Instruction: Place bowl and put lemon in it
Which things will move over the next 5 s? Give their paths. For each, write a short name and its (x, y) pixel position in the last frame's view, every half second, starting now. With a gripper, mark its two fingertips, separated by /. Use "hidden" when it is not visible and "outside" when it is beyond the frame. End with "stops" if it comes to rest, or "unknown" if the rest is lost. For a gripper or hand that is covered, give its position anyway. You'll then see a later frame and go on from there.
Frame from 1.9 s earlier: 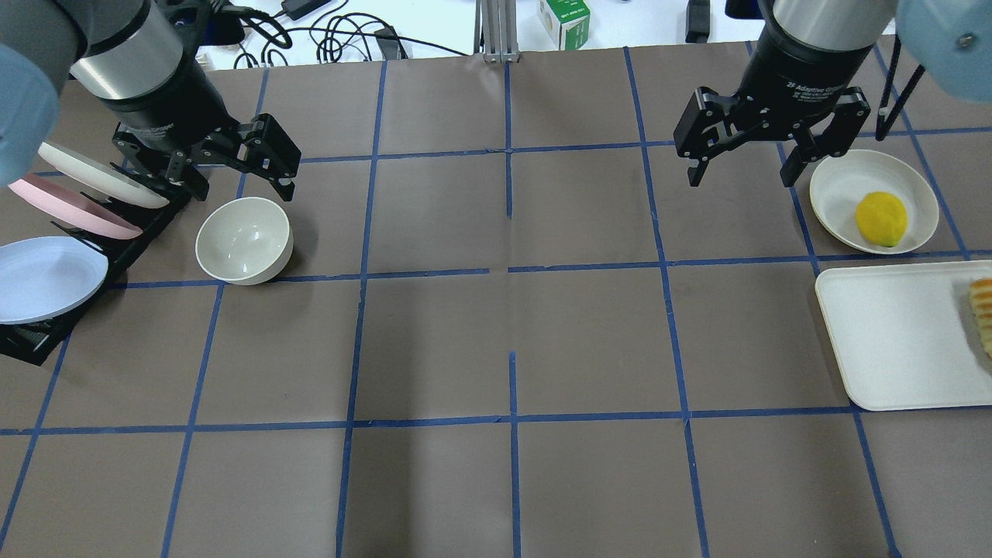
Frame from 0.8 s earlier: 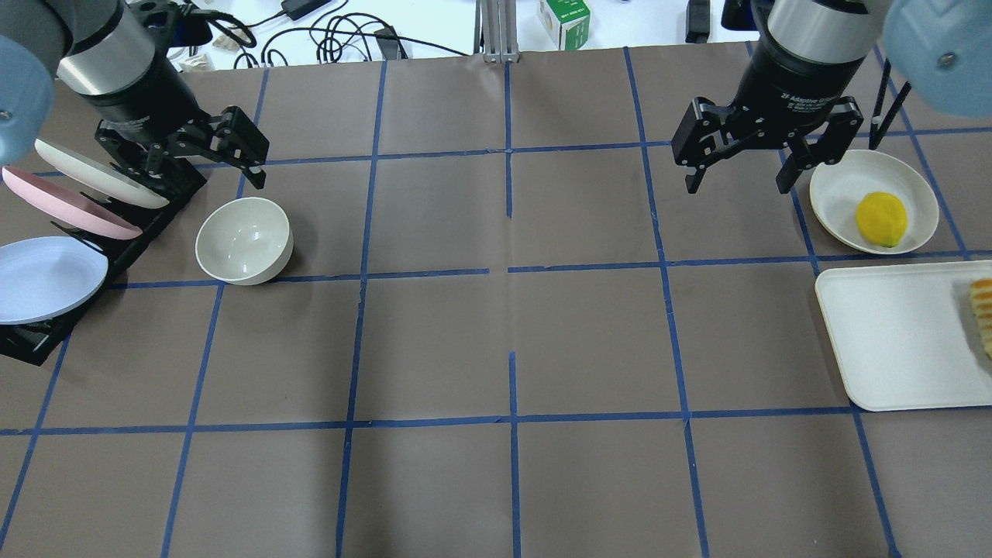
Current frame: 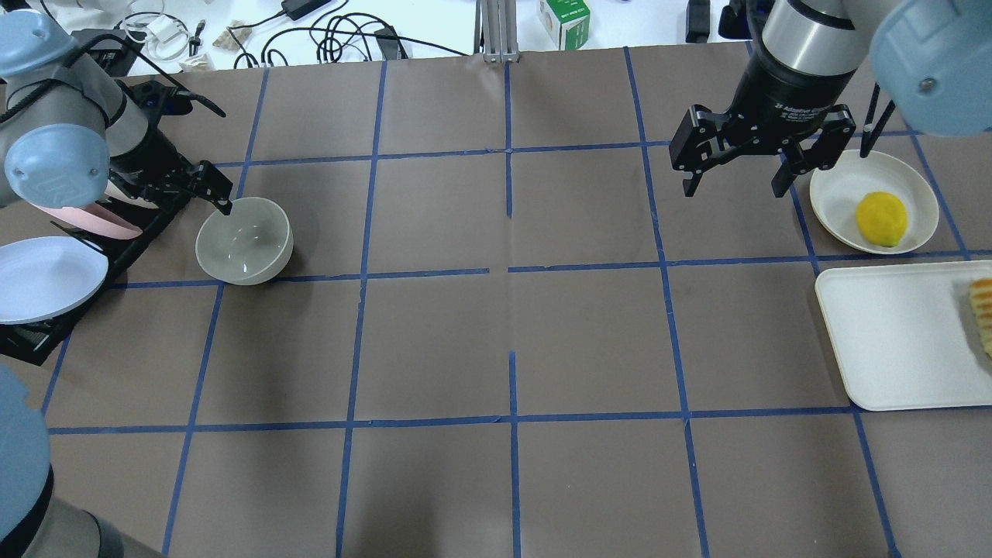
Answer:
white bowl: (243, 240) (243, 240) (243, 240) (243, 240) (243, 240) (242, 238) (254, 232) (301, 222) (348, 213) (403, 217) (466, 232)
robot's left gripper: (174, 209)/(227, 210) (178, 232)/(227, 234) (183, 238)/(232, 240) (188, 240)/(232, 243) (209, 245)/(218, 246) (211, 243)/(211, 243) (209, 234)/(209, 234) (229, 223)/(229, 223) (290, 215)/(290, 215) (367, 225)/(367, 225) (431, 244)/(431, 244)
robot's right gripper: (691, 190)/(772, 191) (700, 188)/(782, 190) (738, 181)/(818, 188) (769, 173)/(849, 182) (823, 171)/(902, 178) (887, 166)/(958, 169) (871, 173)/(934, 173) (864, 191)/(923, 189) (857, 200)/(915, 198) (851, 208)/(907, 206) (866, 213)/(903, 210)

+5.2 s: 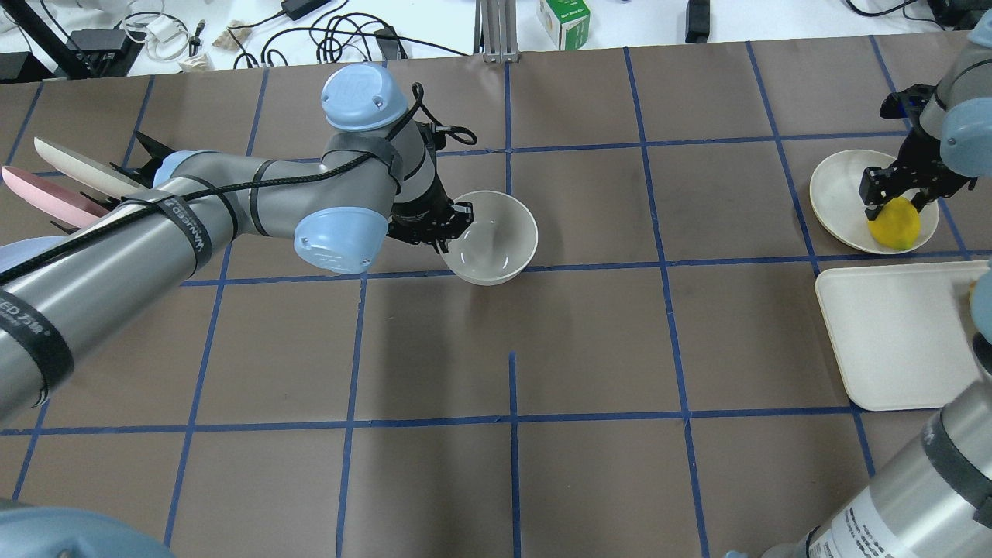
yellow lemon: (894, 223) (874, 205) (855, 186) (770, 172) (675, 175) (580, 197) (511, 217) (511, 226) (510, 236) (510, 246) (508, 254)
robot's left gripper: (442, 247)/(442, 247) (464, 254)/(464, 254) (448, 244)/(470, 241) (348, 210)/(407, 207) (258, 195)/(325, 197) (232, 203)/(300, 205) (226, 200)/(295, 200) (225, 195)/(294, 194) (221, 189)/(291, 187) stops
robot's right gripper: (874, 213)/(912, 210) (884, 203)/(925, 200) (842, 179)/(886, 178) (747, 162)/(792, 165) (618, 162)/(660, 172) (534, 182)/(573, 191) (489, 209)/(526, 214) (488, 222)/(524, 225) (494, 233)/(529, 236) (491, 232)/(535, 235) (504, 199)/(562, 205)

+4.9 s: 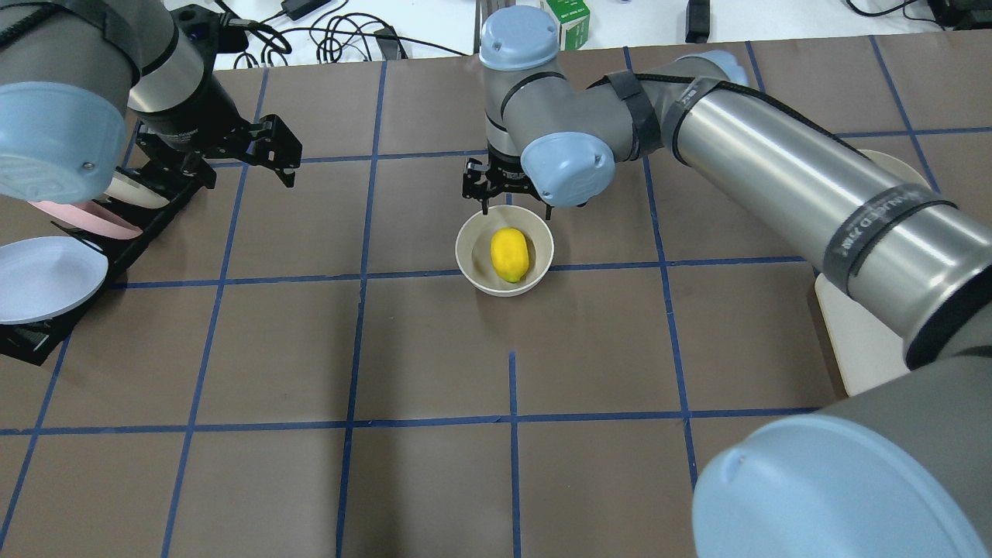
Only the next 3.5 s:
robot's right gripper: (494, 209)/(550, 214) (613, 162)/(682, 166) (721, 162)/(804, 166) (712, 198)/(798, 206) (705, 193)/(792, 203) (712, 192)/(801, 202) stops

